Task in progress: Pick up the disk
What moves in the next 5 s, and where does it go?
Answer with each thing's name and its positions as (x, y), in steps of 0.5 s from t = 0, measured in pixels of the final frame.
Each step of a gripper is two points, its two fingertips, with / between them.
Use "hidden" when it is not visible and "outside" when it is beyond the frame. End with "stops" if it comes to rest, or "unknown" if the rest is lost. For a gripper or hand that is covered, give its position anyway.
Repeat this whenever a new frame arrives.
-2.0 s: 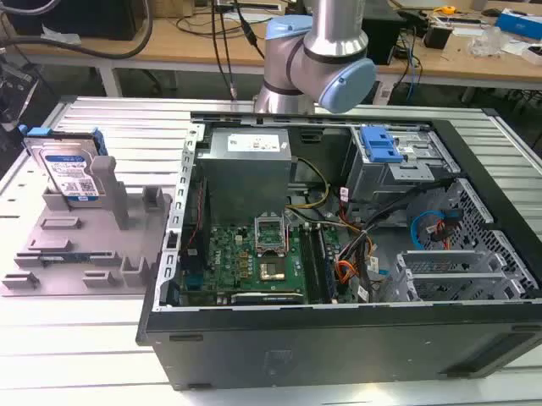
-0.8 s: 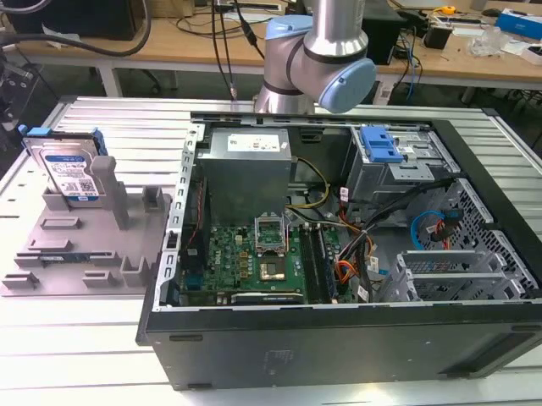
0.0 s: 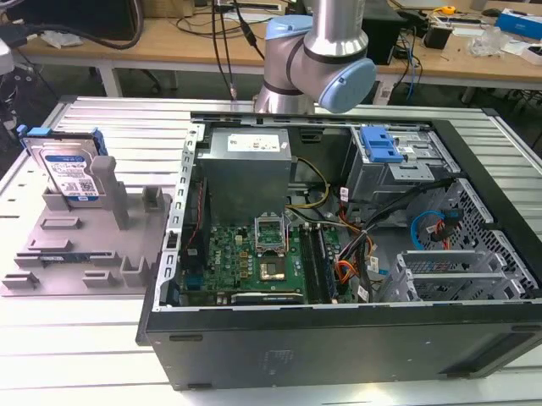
robot gripper: (2, 148)/(21, 142) (2, 148)/(22, 140) (3, 149)/(23, 138) (4, 149)/(24, 137) (7, 149)/(25, 135) (11, 149)/(26, 132) (14, 148)/(26, 130) (17, 147)/(26, 129) (20, 146)/(26, 127) (23, 144)/(26, 125) (26, 143)/(26, 124)

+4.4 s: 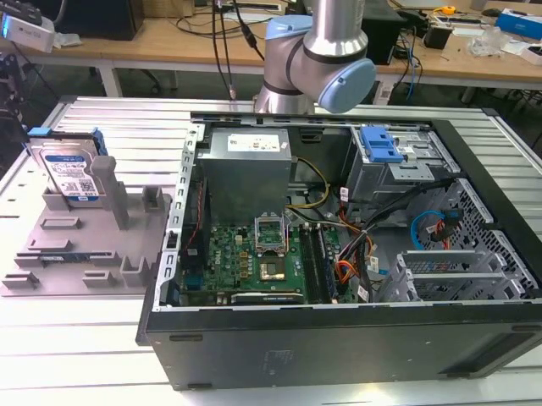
robot gripper: (23, 145)/(25, 125) (25, 143)/(26, 124) (27, 142)/(26, 123) (30, 140)/(27, 121) (31, 139)/(27, 120) (31, 138)/(28, 119) (31, 137)/(31, 118) (30, 137)/(34, 116) (28, 135)/(37, 113) (25, 134)/(41, 111) (26, 135)/(43, 112)

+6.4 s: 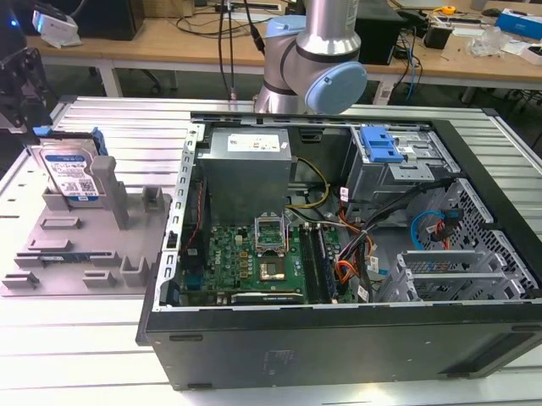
robot gripper: (31, 144)/(47, 121) (34, 147)/(49, 124) (36, 150)/(51, 127) (38, 154)/(53, 130) (40, 157)/(54, 133) (41, 159)/(55, 134) (41, 160)/(56, 136) (42, 160)/(55, 139) (44, 159)/(52, 144) stops

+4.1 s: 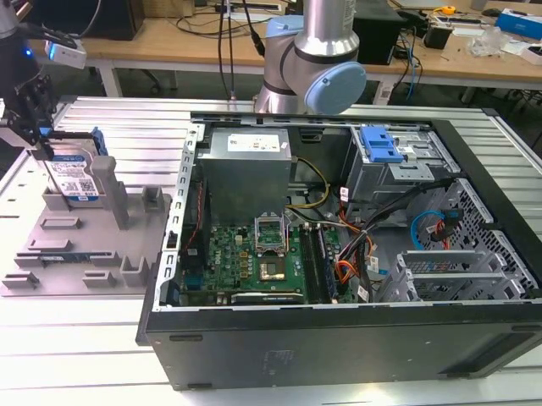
hard disk in blue caddy: (73, 169) (73, 169) (73, 169) (73, 169) (73, 169) (72, 167) (68, 157) (61, 141) (53, 123) (45, 103) (37, 84)
robot gripper: (45, 159)/(52, 145) (45, 159)/(52, 145) (45, 159)/(52, 145) (45, 159)/(52, 145) (45, 159)/(52, 145) (44, 156)/(51, 142) (38, 147)/(46, 132) (28, 127)/(36, 113) (19, 109)/(27, 96) outside outside

